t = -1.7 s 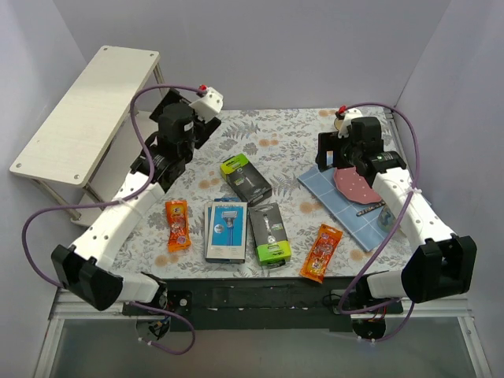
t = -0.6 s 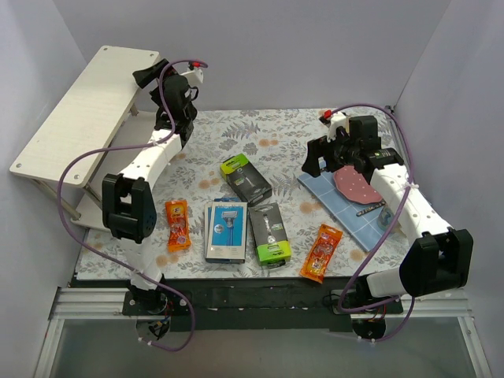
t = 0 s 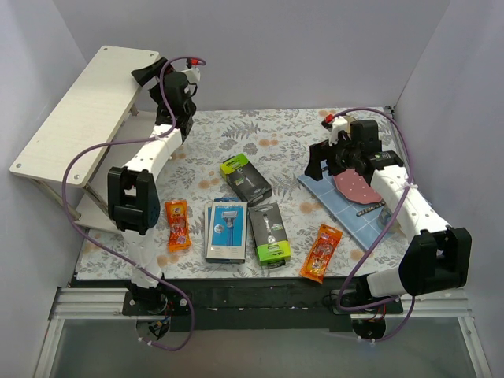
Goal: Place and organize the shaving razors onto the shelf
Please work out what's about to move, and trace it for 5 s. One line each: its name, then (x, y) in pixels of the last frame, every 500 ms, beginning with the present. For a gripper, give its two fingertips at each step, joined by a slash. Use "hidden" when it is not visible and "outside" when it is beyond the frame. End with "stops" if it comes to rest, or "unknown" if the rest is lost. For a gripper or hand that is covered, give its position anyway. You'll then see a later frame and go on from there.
white two-tier shelf: (98, 137) (98, 138) (112, 134) (152, 123) (188, 116) (194, 114) (194, 114) (194, 114) (200, 114) (223, 112) (236, 107)
black and green razor box: (246, 180) (246, 180) (246, 180) (246, 180) (249, 181) (252, 182) (252, 182) (252, 182) (254, 183) (263, 187) (264, 188)
robot's left gripper: (132, 72)/(150, 91) (139, 70)/(147, 79) (147, 68)/(150, 73) (214, 66)/(216, 70) (253, 81)/(255, 86) (265, 86)/(280, 103) (135, 115)/(180, 120) (134, 178)/(169, 181) (132, 184)/(160, 183) (138, 176)/(160, 176) (140, 153)/(162, 154)
robot's right gripper: (305, 172)/(325, 163) (306, 173)/(325, 165) (307, 173)/(326, 166) (310, 176)/(329, 169) (313, 174)/(332, 168) (308, 164)/(325, 156) (279, 128)/(295, 116) (264, 116)/(277, 104) (272, 108)/(277, 104) (302, 115)/(307, 111) (308, 119)/(313, 116)

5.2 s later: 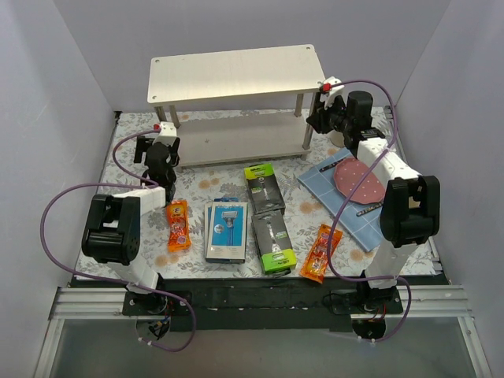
black and green razor box: (264, 188) (264, 188) (264, 188) (264, 188) (264, 188) (264, 188) (264, 188) (264, 188) (264, 188) (275, 188) (284, 188)
blue and white razor box: (227, 232) (227, 232) (227, 232) (228, 233) (203, 236) (181, 239) stops
blue and white razor box: (224, 230) (224, 230) (224, 230) (216, 232) (176, 239) (143, 245) stops
orange razor packet: (178, 225) (178, 225) (178, 225) (178, 225) (140, 230) (106, 235) stops
robot's left gripper: (139, 145)/(162, 146) (137, 145)/(165, 147) (186, 168)/(211, 183) (245, 212)/(253, 237) (199, 214)/(210, 237) (224, 193)/(242, 210) (246, 212)/(263, 220) (245, 209)/(263, 218) (238, 192)/(239, 193) (249, 183)/(250, 184) (269, 192)/(270, 193)
robot's right gripper: (307, 119)/(312, 116) (305, 123)/(314, 118) (306, 160)/(321, 153) (306, 173)/(319, 165) (304, 177)/(317, 169) (284, 194)/(293, 184) (280, 221)/(289, 211) (279, 224)/(290, 212) (285, 203)/(297, 193) (288, 195)/(301, 187) (294, 196)/(307, 189)

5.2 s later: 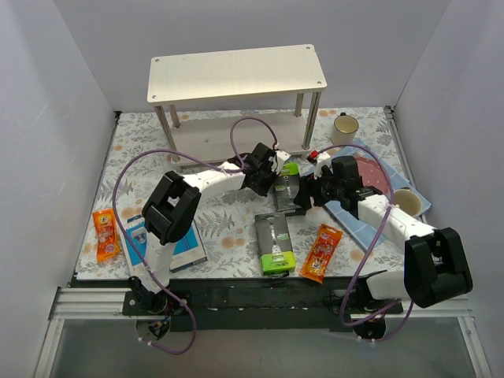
black and green razor box: (275, 243) (275, 243) (270, 242) (259, 238) (259, 238) (257, 236) (253, 232) (253, 231) (252, 229) (246, 212) (246, 212)
robot's left gripper: (265, 191)/(267, 192) (246, 198)/(261, 208) (231, 213)/(251, 213) (222, 239)/(239, 231) (228, 217)/(243, 213) (232, 211)/(244, 209) (221, 181)/(240, 181) (228, 240)/(243, 237) (236, 233)/(243, 230) (227, 211)/(240, 206) (224, 237)/(235, 232)
robot's right gripper: (294, 200)/(307, 194) (282, 220)/(291, 210) (275, 229)/(278, 226) (258, 211)/(260, 210) (284, 232)/(292, 225) (275, 242)/(279, 238) (263, 218)/(269, 215) (277, 235)/(284, 230) (267, 237)/(270, 235) (260, 220)/(266, 216) (270, 250)/(275, 248)

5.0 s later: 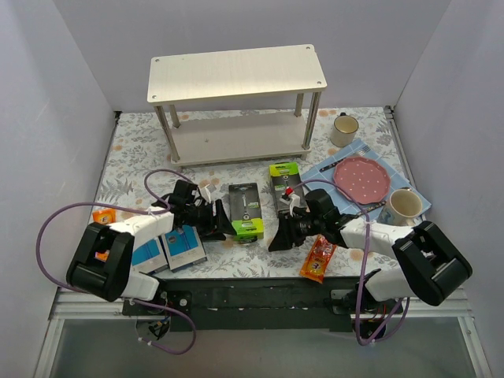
black and green razor box: (246, 212) (248, 211) (250, 211) (249, 208) (247, 203) (247, 197) (248, 198) (245, 194) (231, 181) (212, 166) (196, 156)
robot's left gripper: (226, 238)/(236, 233) (239, 234)/(247, 229) (235, 237)/(245, 231) (237, 239)/(246, 232) (235, 244)/(248, 231) (242, 233)/(249, 214) (241, 222)/(247, 205) (242, 215)/(244, 209) (227, 202)/(231, 195) (208, 184)/(211, 177) (193, 184)/(198, 164)
robot's right gripper: (268, 248)/(273, 246) (264, 241)/(268, 240) (262, 239)/(267, 240) (260, 238)/(263, 239) (260, 227)/(260, 227) (256, 218)/(256, 218) (258, 222)/(258, 222) (253, 220)/(253, 220) (240, 210)/(240, 210) (220, 189)/(220, 189) (203, 180)/(203, 180)

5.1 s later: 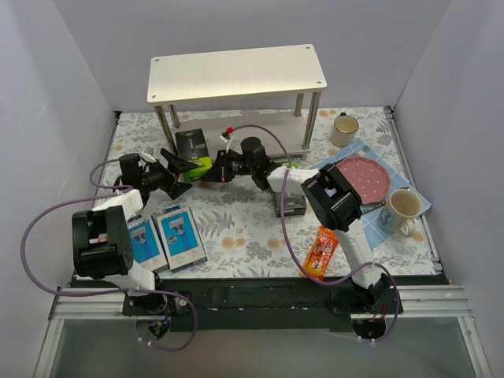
black and green razor box: (194, 154) (192, 149) (192, 149) (192, 144) (191, 137) stops
black and green razor box: (287, 189) (287, 189) (287, 189) (287, 189) (287, 189) (287, 189) (287, 189) (287, 189) (285, 190) (272, 195) (272, 195)
robot's left gripper: (193, 185)/(198, 165) (181, 192)/(190, 175) (186, 184)/(187, 182) (186, 180)/(187, 178) (186, 181)/(187, 179) (185, 185)/(188, 180) (185, 198)/(194, 182) (204, 212)/(211, 205) stops
robot's right gripper: (202, 178)/(202, 178) (204, 173)/(204, 173) (191, 178)/(191, 178) (203, 164)/(203, 164) (196, 162)/(196, 162) (195, 159)/(196, 159) (231, 175)/(239, 172) (293, 179)/(303, 176) (291, 192)/(300, 190) (261, 201)/(267, 197) (288, 170)/(299, 164)

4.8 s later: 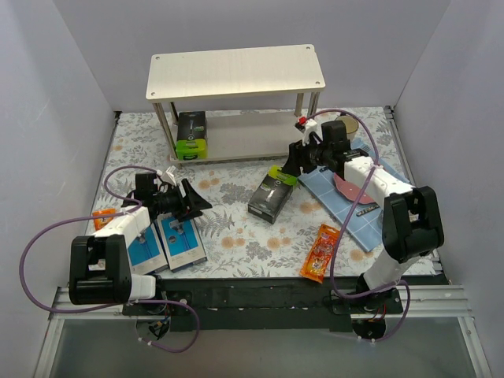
black and green razor box: (272, 195) (270, 197) (260, 207) (258, 207) (252, 203) (250, 202) (250, 202) (250, 202) (248, 201) (237, 198) (234, 195)
robot's left gripper: (203, 213)/(211, 206) (203, 214)/(212, 208) (233, 230)/(234, 229) (234, 213)/(235, 213) (223, 205)/(233, 203) (229, 227)/(240, 221) (229, 224)/(241, 217) (229, 224)/(241, 217) (228, 225)/(242, 217) (233, 224)/(245, 207) (233, 218)/(241, 207)
robot's right gripper: (282, 170)/(292, 165) (282, 177)/(292, 172) (281, 221)/(290, 215) (270, 226)/(279, 220) (261, 213)/(269, 207) (278, 211)/(283, 208) (275, 222)/(280, 221) (271, 220)/(276, 219) (270, 218)/(271, 218) (261, 209)/(261, 209) (247, 217)/(247, 217)

